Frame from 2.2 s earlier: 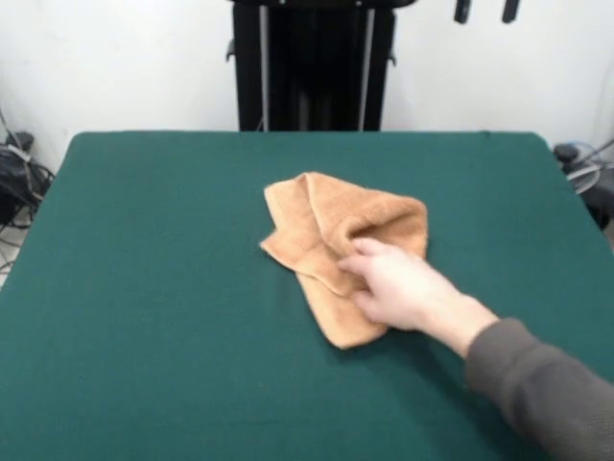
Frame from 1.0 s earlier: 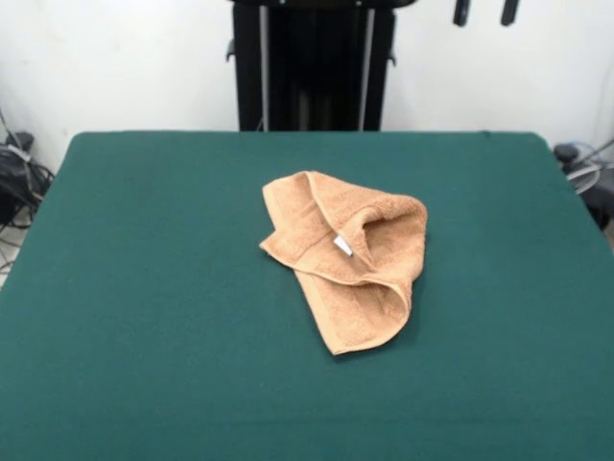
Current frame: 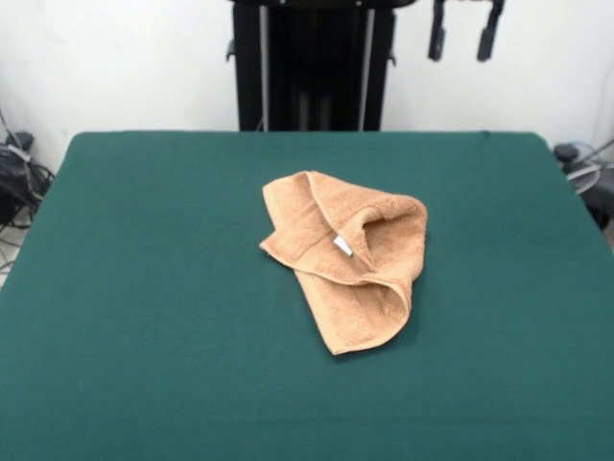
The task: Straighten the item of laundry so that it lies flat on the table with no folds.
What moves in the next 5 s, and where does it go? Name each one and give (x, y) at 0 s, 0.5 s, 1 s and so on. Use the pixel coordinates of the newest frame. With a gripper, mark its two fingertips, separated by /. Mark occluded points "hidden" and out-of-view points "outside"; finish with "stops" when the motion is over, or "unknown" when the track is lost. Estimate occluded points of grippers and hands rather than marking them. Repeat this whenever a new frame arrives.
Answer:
gripper: (482, 59)/(447, 60) (476, 81)/(442, 82) (459, 91)/(425, 91) (443, 108)/(409, 108) (431, 122)/(397, 122) (397, 139)/(362, 137) (384, 149)/(348, 147) (379, 168)/(341, 165) (379, 183)/(339, 181) (383, 203)/(343, 200) (393, 217)/(354, 215)

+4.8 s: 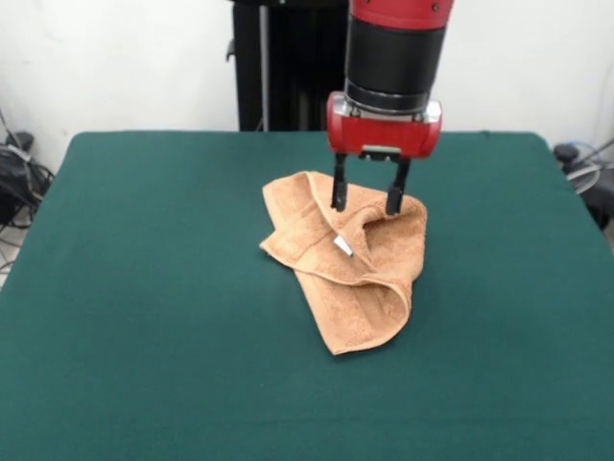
gripper: (389, 212)/(350, 210) (392, 222)/(355, 220) (381, 235)/(344, 233) (375, 247)/(339, 245) (375, 252)/(339, 250) (378, 254)/(342, 253) (377, 258)/(341, 256) (345, 266)/(345, 266) (339, 267)/(339, 267) (348, 243)/(348, 243) (360, 182)/(360, 182)

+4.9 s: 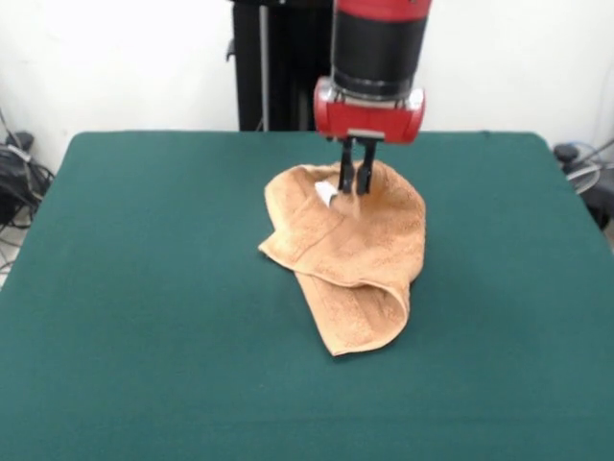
orange towel: (351, 250) (351, 243) (351, 237) (349, 217) (358, 202) (361, 198) (371, 197) (390, 206) (408, 227) (418, 242) (421, 249)
gripper: (358, 192)/(358, 192) (361, 169)/(361, 169) (363, 149)/(363, 149) (367, 98)/(367, 98) (369, 60)/(369, 60) (378, 50)/(378, 50) (396, 46)/(396, 46) (432, 59)/(432, 59) (465, 91)/(465, 91) (474, 128)/(474, 128) (494, 148)/(494, 148)

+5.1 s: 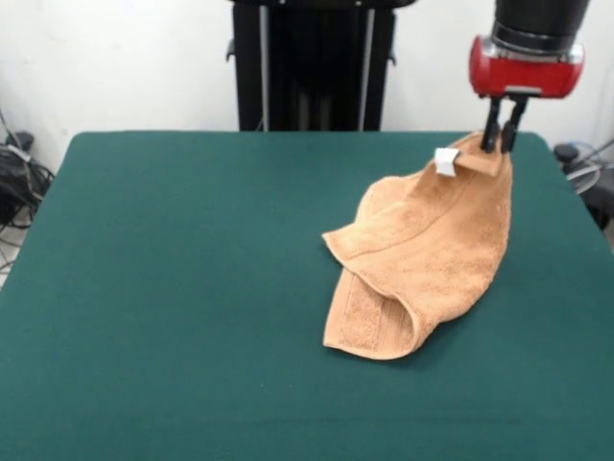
gripper: (499, 150)/(499, 150) (519, 154)/(519, 154) (514, 168)/(514, 168) (507, 195)/(507, 195) (505, 213)/(495, 211) (519, 222)/(485, 217) (480, 214)/(445, 207) (433, 202)/(397, 193) (424, 197)/(387, 188) (409, 201)/(373, 193) (403, 213)/(369, 205)

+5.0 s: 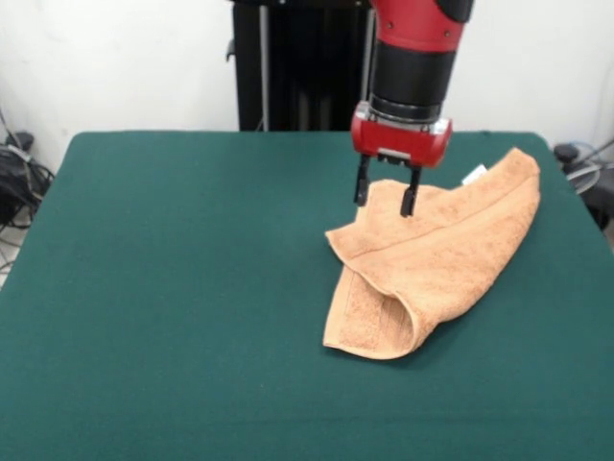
gripper: (403, 213)/(369, 205) (418, 218)/(384, 213) (434, 221)/(400, 222) (439, 216)/(406, 223) (443, 236)/(410, 245) (422, 242)/(391, 251) (420, 244)/(389, 253) (420, 245)/(388, 254) (406, 246)/(373, 255) (391, 242)/(357, 251) (391, 242)/(357, 251)

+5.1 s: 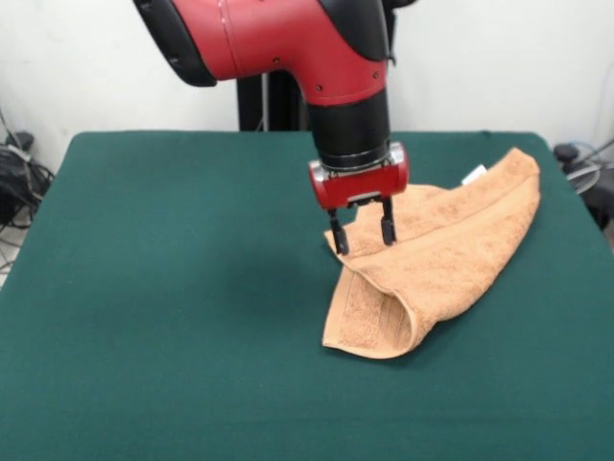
gripper: (391, 242)/(357, 251) (386, 243)/(352, 252) (376, 242)/(342, 250) (372, 242)/(339, 250) (374, 242)/(341, 250) (379, 242)/(348, 251) (379, 242)/(348, 250) (369, 242)/(337, 251) (364, 242)/(333, 251) (373, 242)/(342, 250) (373, 242)/(343, 250)

